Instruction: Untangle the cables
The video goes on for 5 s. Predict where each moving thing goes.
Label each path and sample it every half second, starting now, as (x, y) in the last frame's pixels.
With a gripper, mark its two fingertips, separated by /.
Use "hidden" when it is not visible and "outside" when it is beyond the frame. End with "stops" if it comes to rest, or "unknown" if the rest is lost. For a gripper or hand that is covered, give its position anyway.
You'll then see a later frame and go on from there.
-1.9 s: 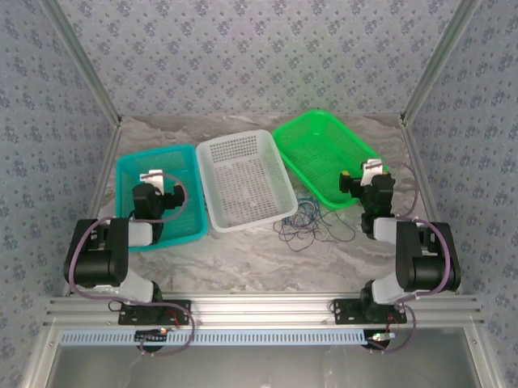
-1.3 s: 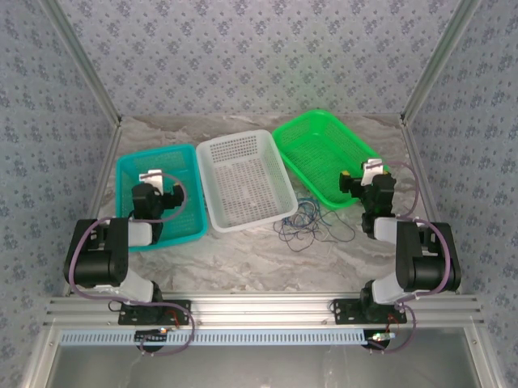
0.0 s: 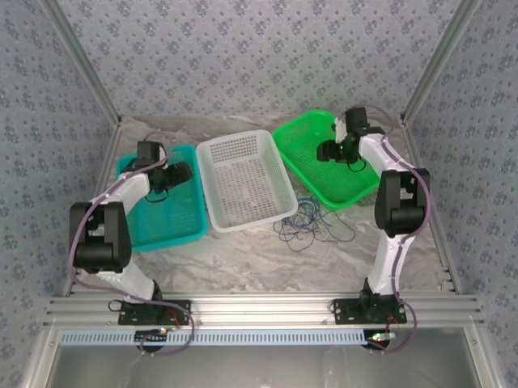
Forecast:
teal plastic basket: (161, 196) (175, 186) (191, 167) stops
white plastic basket: (246, 180) (257, 173) (271, 162) stops
green plastic basket: (328, 159) (335, 157) (348, 153) stops
thin black cable: (317, 227) (317, 227) (319, 227) (319, 227) (319, 227) (319, 227) (319, 227) (312, 226) (311, 235) (310, 241) (309, 242)
thin white cable: (308, 226) (308, 226) (309, 226) (309, 226) (309, 226) (309, 226) (309, 226) (305, 226) (304, 235) (303, 242) (300, 242)
robot's left gripper: (169, 183)/(188, 174) (185, 176)/(202, 168) (201, 151)/(218, 145) (198, 150)/(222, 146) (221, 173)/(245, 177) (226, 168)/(249, 174) (221, 175)/(245, 179) (228, 179)/(252, 185) (263, 199)/(282, 212) (274, 205)/(291, 219) (264, 211)/(282, 225)
robot's right gripper: (321, 156)/(337, 157) (337, 171)/(351, 178) (347, 166)/(359, 176) (337, 160)/(356, 170) (324, 209)/(338, 211) (323, 232)/(337, 234) (325, 228)/(332, 229) (322, 220)/(323, 220) (307, 217)/(307, 217) (314, 222)/(322, 221) (305, 240)/(314, 238)

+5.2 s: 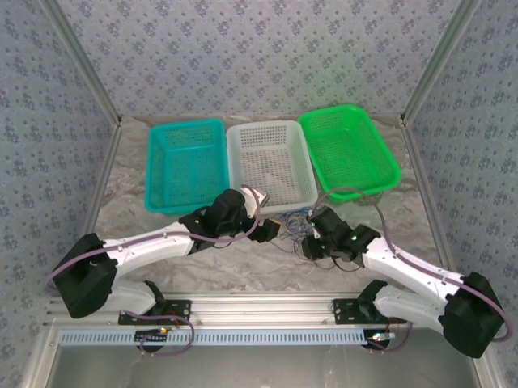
thin black cable: (309, 242) (309, 242) (309, 239) (308, 237) (308, 234) (309, 233) (310, 232) (312, 230) (311, 217) (310, 203) (309, 192)
thin white cable: (299, 242) (299, 242) (299, 241) (298, 240) (298, 239) (295, 242) (292, 244) (289, 247) (289, 242) (288, 237) (288, 235)
robot's left gripper: (259, 210)/(278, 224) (256, 207)/(276, 220) (262, 211)/(281, 227) (277, 212)/(293, 229) (294, 213)/(311, 231) (303, 201)/(320, 219) (312, 203)/(316, 206) (312, 183)/(313, 183) (310, 166)/(310, 166) (314, 143)/(314, 143) (314, 142)/(314, 142)
robot's right gripper: (306, 247)/(314, 246) (310, 242)/(311, 242) (308, 223)/(309, 223) (307, 217)/(307, 216) (305, 207)/(306, 207) (306, 205)/(307, 205) (313, 196)/(314, 195) (322, 206)/(340, 202) (317, 218)/(341, 215) (297, 221)/(320, 216) (294, 211)/(314, 206)

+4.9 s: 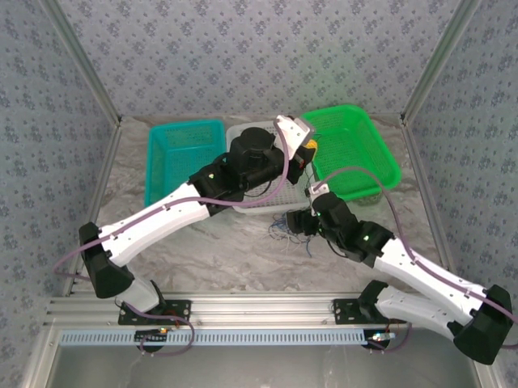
thin black cable: (309, 196) (306, 172) (292, 141) (266, 143) (268, 162) (270, 170) stops
robot's left gripper: (314, 144)/(315, 145) (309, 101)/(309, 101) (287, 74)/(287, 74) (269, 86)/(269, 86) (271, 119)/(275, 120) (259, 147)/(284, 150) (248, 179)/(272, 188) (245, 198)/(268, 210) (244, 197)/(268, 208) (244, 197)/(268, 208) (254, 202)/(275, 216)
robot's right gripper: (291, 213)/(313, 207) (297, 208)/(317, 204) (300, 205)/(324, 201) (307, 208)/(331, 205) (310, 220)/(334, 218) (313, 232)/(332, 232) (305, 228)/(322, 231) (299, 230)/(310, 232) (296, 225)/(307, 228) (300, 229)/(301, 229) (301, 227)/(302, 227)

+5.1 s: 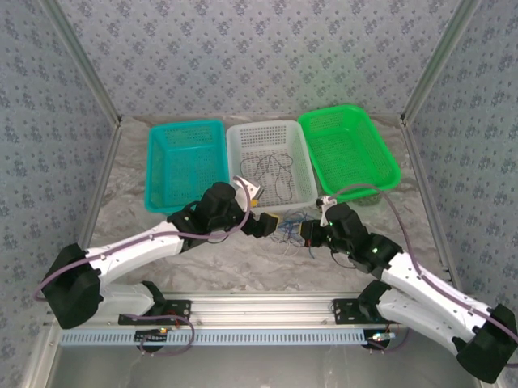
thin dark purple cable: (290, 227) (290, 227) (290, 227) (291, 226) (292, 224) (293, 222) (295, 214) (294, 204) (291, 199) stops
robot's left gripper: (257, 203)/(277, 218) (272, 210)/(287, 224) (286, 213)/(294, 223) (293, 216)/(293, 216) (300, 210)/(300, 210) (298, 200)/(298, 200) (301, 187)/(301, 187) (283, 155)/(283, 155) (283, 162)/(283, 162) (284, 169)/(284, 169) (280, 170)/(280, 170)
robot's right gripper: (301, 226)/(302, 226) (298, 227)/(299, 227) (295, 228)/(296, 228) (294, 228)/(297, 228) (292, 228)/(308, 226) (297, 222)/(314, 221) (296, 221)/(313, 221) (304, 239)/(315, 240) (305, 235)/(321, 236) (302, 224)/(324, 218) (304, 214)/(307, 213)

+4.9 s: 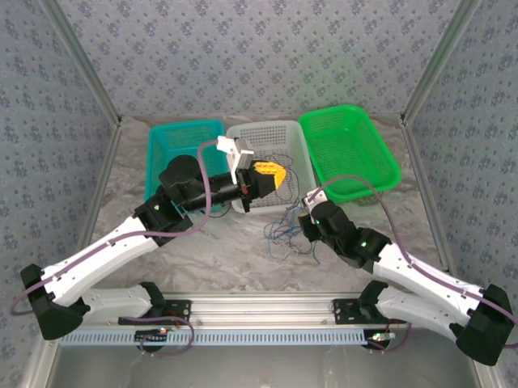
thin dark purple cable: (291, 201) (276, 189) (274, 185) (271, 180) (270, 176) (272, 175) (272, 173) (269, 167) (269, 167) (269, 167) (273, 167)
robot's left gripper: (284, 172)/(284, 172) (253, 154)/(253, 154) (241, 150)/(241, 150) (217, 122)/(217, 122) (241, 121)/(241, 121) (242, 118)/(242, 118) (242, 118)/(242, 118) (226, 120)/(226, 120) (219, 118)/(219, 118) (218, 124)/(218, 124) (212, 131)/(231, 141)
robot's right gripper: (303, 215)/(311, 212) (307, 237)/(308, 237) (312, 245)/(313, 245) (313, 249)/(324, 249) (308, 243)/(331, 243) (304, 238)/(327, 233) (286, 229)/(310, 213) (300, 204)/(301, 203) (302, 181)/(303, 180) (307, 171)/(308, 170) (303, 167)/(304, 167)

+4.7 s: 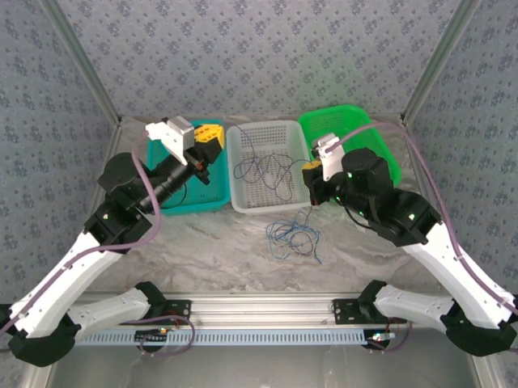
thin dark purple cable: (269, 167) (276, 166) (284, 165) (290, 164) (292, 161) (295, 161) (294, 160) (287, 160) (279, 161) (274, 170) (271, 176)
thin blue cable: (291, 238) (293, 236) (295, 235) (297, 233) (298, 231) (298, 227) (297, 227) (296, 232) (295, 237) stops
robot's left gripper: (221, 128)/(221, 128) (200, 133)/(226, 141) (234, 175)/(255, 186) (267, 218)/(284, 232) (294, 219)/(311, 234) (306, 218)/(317, 225) (306, 226)/(306, 226) (296, 234)/(296, 234) (287, 240)/(287, 240) (281, 234)/(281, 234) (270, 223)/(270, 223)
robot's right gripper: (305, 168)/(305, 168) (301, 157)/(302, 157) (298, 147)/(299, 146) (301, 139)/(302, 139) (305, 134)/(306, 134) (310, 132)/(311, 132) (326, 124)/(326, 124) (319, 111)/(320, 111) (299, 116)/(300, 116) (290, 138)/(290, 138) (281, 141)/(303, 143)

